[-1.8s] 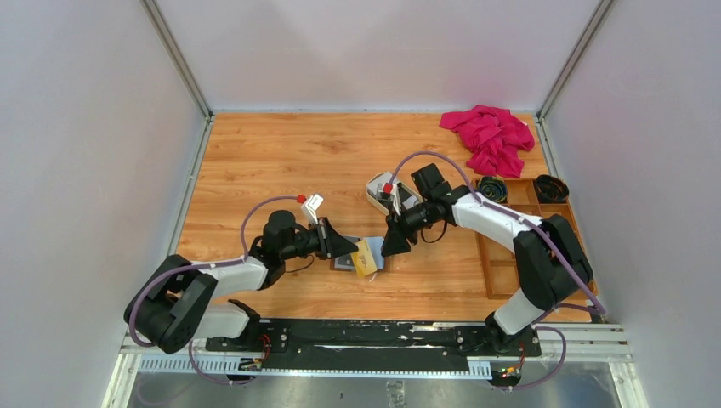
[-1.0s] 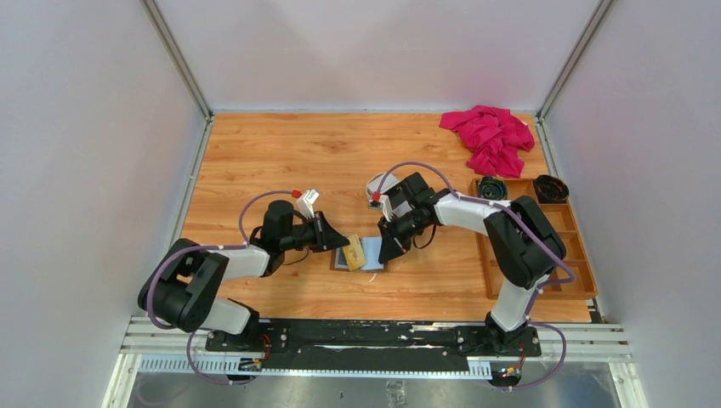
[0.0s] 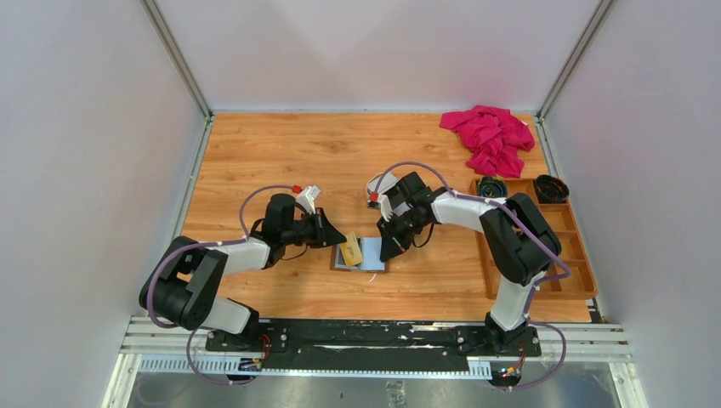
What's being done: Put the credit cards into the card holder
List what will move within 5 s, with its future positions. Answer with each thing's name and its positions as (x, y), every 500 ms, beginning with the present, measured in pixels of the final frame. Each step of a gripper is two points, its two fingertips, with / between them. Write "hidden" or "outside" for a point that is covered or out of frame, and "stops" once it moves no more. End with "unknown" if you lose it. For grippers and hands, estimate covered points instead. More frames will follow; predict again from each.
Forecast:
yellow credit card: (351, 249) (350, 249) (349, 249) (354, 251) (357, 252) (359, 252) (359, 253) stops
robot's left gripper: (346, 238)/(346, 238) (345, 239)/(345, 239) (344, 238)/(344, 238) (350, 240)/(350, 240) (353, 241)/(353, 241) (356, 242)/(356, 242) (357, 241)/(357, 241) (357, 243)/(357, 243) (358, 244)/(358, 244) (362, 244)/(362, 244) (361, 245)/(364, 245)
robot's right gripper: (381, 260)/(381, 259) (381, 260)/(381, 260) (381, 260)/(381, 259) (381, 259)/(381, 259) (380, 260)/(380, 260) (380, 260)/(380, 260) (380, 260)/(380, 260) (380, 261)/(381, 261) (381, 262)/(381, 262) (379, 261)/(380, 260) (359, 261)/(359, 259)

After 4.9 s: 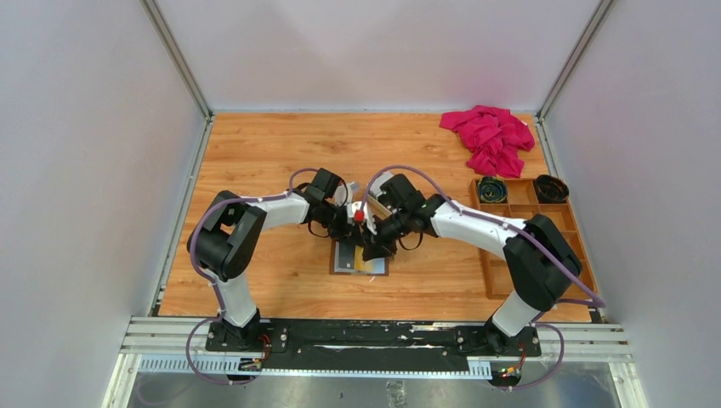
robot's left gripper: (361, 245)/(364, 245) (360, 245)/(364, 245) (360, 245)/(364, 245) (360, 245)/(367, 244) (358, 244)/(367, 244) (349, 237)/(360, 237) (332, 219)/(346, 223) (315, 223)/(339, 226) (327, 237)/(345, 237) (343, 249)/(353, 249) (349, 249)/(358, 248)
robot's right gripper: (363, 259)/(363, 257) (351, 260)/(351, 260) (349, 253)/(349, 253) (360, 254)/(360, 254) (369, 255)/(369, 254) (382, 247)/(381, 238) (390, 246)/(389, 231) (391, 240)/(389, 221) (385, 248)/(386, 237) (373, 258)/(377, 255) (373, 260)/(379, 258)

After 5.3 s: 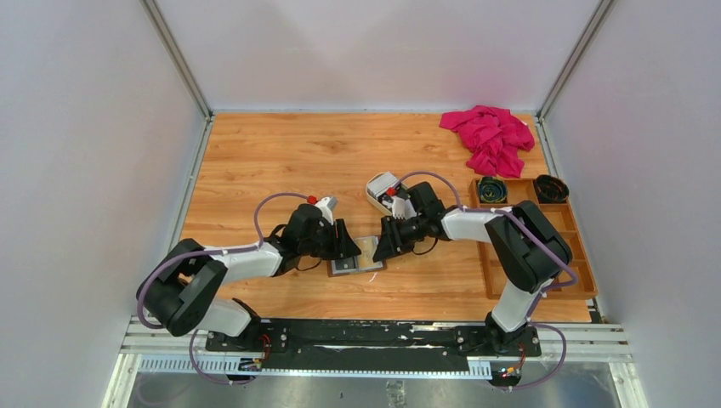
yellow credit card: (368, 252) (364, 254) (358, 252) (356, 251) (353, 251) (346, 251) (341, 252) stops
robot's left gripper: (351, 251)/(361, 251) (353, 251)/(364, 250) (352, 250)/(368, 249) (350, 249)/(368, 248) (351, 246)/(365, 244) (353, 248)/(358, 247) (345, 248)/(347, 248) (318, 254)/(325, 253) (305, 229)/(332, 230) (314, 200)/(339, 211) (295, 212)/(321, 226)
robot's right gripper: (373, 259)/(379, 258) (371, 260)/(376, 260) (366, 256)/(369, 256) (362, 254)/(365, 255) (359, 251)/(361, 253) (356, 250)/(358, 252) (356, 250)/(358, 252) (357, 250)/(360, 251) (383, 225)/(385, 208) (402, 213)/(401, 196) (399, 200)/(393, 186)

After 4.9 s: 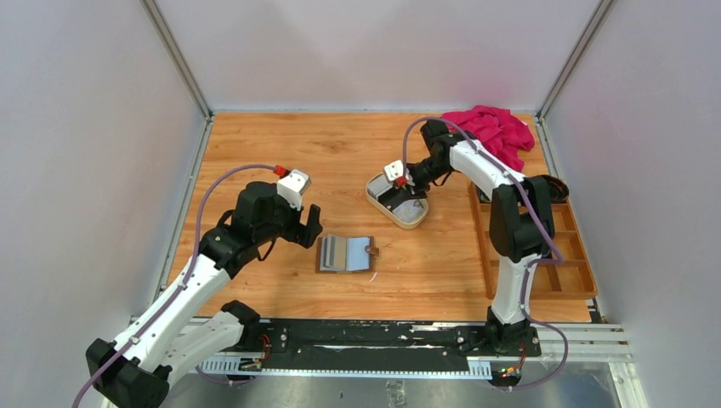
robot's right gripper: (399, 201)/(393, 187) (393, 191)/(387, 178) (390, 197)/(384, 181) (390, 191)/(386, 177) (390, 187)/(388, 182) (389, 185)/(389, 184) (391, 185)/(391, 185) stops

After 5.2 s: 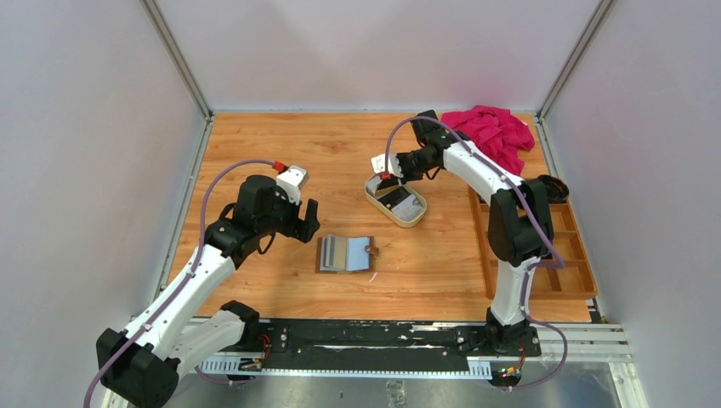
black credit card: (394, 196) (392, 208) (389, 219) (384, 234) (370, 246) (362, 254) stops
robot's left gripper: (294, 212)/(319, 224) (294, 212)/(319, 224) (296, 213)/(322, 225) (310, 239)/(331, 240) (318, 244)/(330, 242) (324, 252)/(328, 251) (328, 251)/(331, 250) stops
robot's right gripper: (394, 179)/(393, 177) (400, 182)/(400, 182) (400, 190)/(400, 190) (391, 230)/(391, 230) (372, 246)/(372, 246) (366, 251)/(366, 251) stops

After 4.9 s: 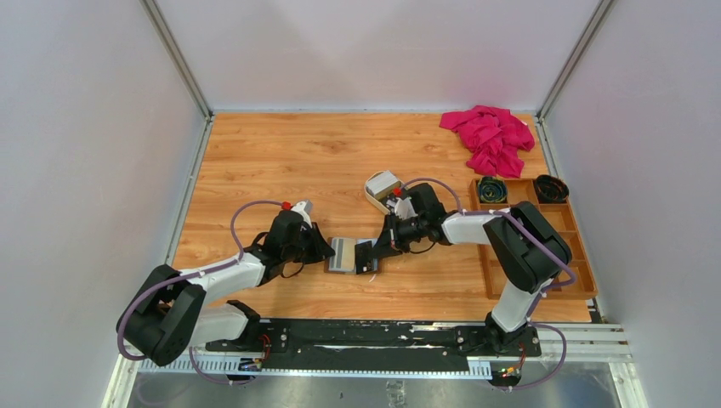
robot's left gripper: (332, 252)/(334, 252) (332, 253)/(334, 252) (332, 254)/(334, 254) (333, 256)/(335, 256) (335, 257)/(337, 256) (338, 259)/(341, 259) (338, 263)/(343, 262) (337, 264)/(343, 263) (342, 260)/(346, 259) (335, 259)/(344, 258) (318, 255)/(340, 254)
robot's right gripper: (369, 256)/(369, 256) (369, 258)/(369, 258) (370, 259)/(370, 259) (368, 256)/(368, 256) (369, 252)/(369, 252) (366, 254)/(366, 254) (358, 252)/(358, 252) (351, 256)/(354, 256) (360, 253)/(364, 249) (375, 249)/(376, 236) (387, 262)/(387, 244)

